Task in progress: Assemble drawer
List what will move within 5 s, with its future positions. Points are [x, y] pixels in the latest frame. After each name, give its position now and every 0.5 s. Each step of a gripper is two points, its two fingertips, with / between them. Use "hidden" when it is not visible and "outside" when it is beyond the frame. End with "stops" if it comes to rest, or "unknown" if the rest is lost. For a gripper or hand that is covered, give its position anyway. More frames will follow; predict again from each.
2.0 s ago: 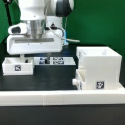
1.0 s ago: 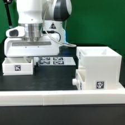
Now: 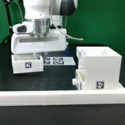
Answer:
white drawer with knob: [28, 63] [32, 60] [37, 62] [42, 63] [47, 65] [50, 66] [56, 66] [59, 67] [63, 67] [64, 68] [67, 69]
gripper: [39, 64]/[40, 64] [43, 59]/[44, 59] [43, 61]/[44, 61] [43, 61]/[43, 60] [44, 62]/[44, 62] [45, 64]/[45, 63] [49, 64]/[49, 63] [53, 64]/[53, 64] [57, 65]/[57, 65] [57, 66]/[57, 66] [60, 67]/[60, 66]

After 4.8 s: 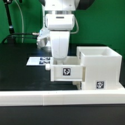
white drawer with knob: [66, 69] [67, 69] [68, 69] [69, 69] [68, 69] [69, 69] [69, 69] [71, 70] stops
gripper: [59, 67]/[59, 66] [61, 67]/[61, 66] [62, 67]/[61, 67] [61, 67]/[61, 67] [59, 67]/[59, 67] [60, 68]/[60, 67] [62, 68]/[62, 68] [63, 68]/[63, 68] [63, 68]/[63, 68] [64, 68]/[63, 64] [56, 55]/[56, 49]

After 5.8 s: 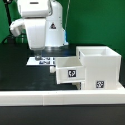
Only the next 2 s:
white drawer with knob: [71, 70] [71, 70] [72, 70] [82, 69] [92, 69]
gripper: [38, 59]/[37, 51] [35, 66]/[35, 57] [48, 70]/[49, 60] [58, 70]/[59, 60] [69, 69]/[70, 59]

